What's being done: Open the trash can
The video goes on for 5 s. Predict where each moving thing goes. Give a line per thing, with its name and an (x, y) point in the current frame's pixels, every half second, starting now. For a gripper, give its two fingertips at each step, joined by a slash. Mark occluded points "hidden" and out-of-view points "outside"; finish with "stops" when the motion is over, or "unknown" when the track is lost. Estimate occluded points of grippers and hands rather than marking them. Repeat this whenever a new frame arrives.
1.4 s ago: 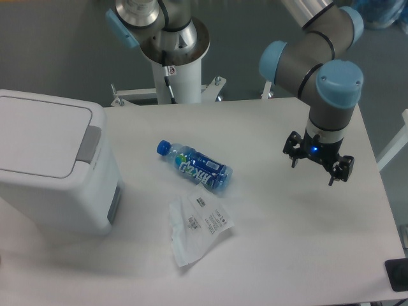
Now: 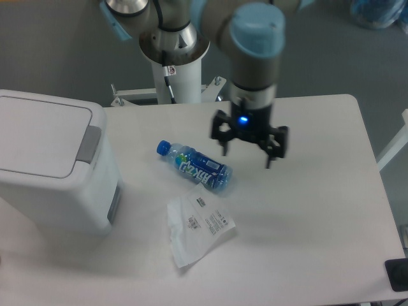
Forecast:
gripper: (267, 161)/(227, 151) (222, 166)/(178, 155) (196, 159)/(148, 157) (154, 161)/(107, 155) (144, 160)/(97, 152) (142, 159)/(95, 151) (135, 158)/(88, 150) (136, 158)/(89, 150) (136, 159)/(90, 150) (159, 154)/(108, 147) (202, 205)/(155, 205)

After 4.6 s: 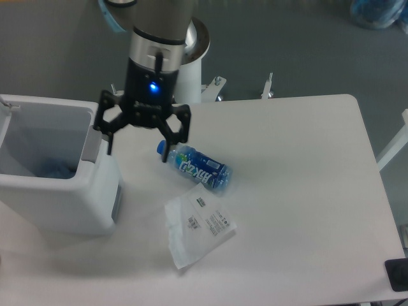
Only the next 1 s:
gripper: (166, 154)/(115, 147) (202, 208)/(156, 209) (201, 220)/(162, 223)

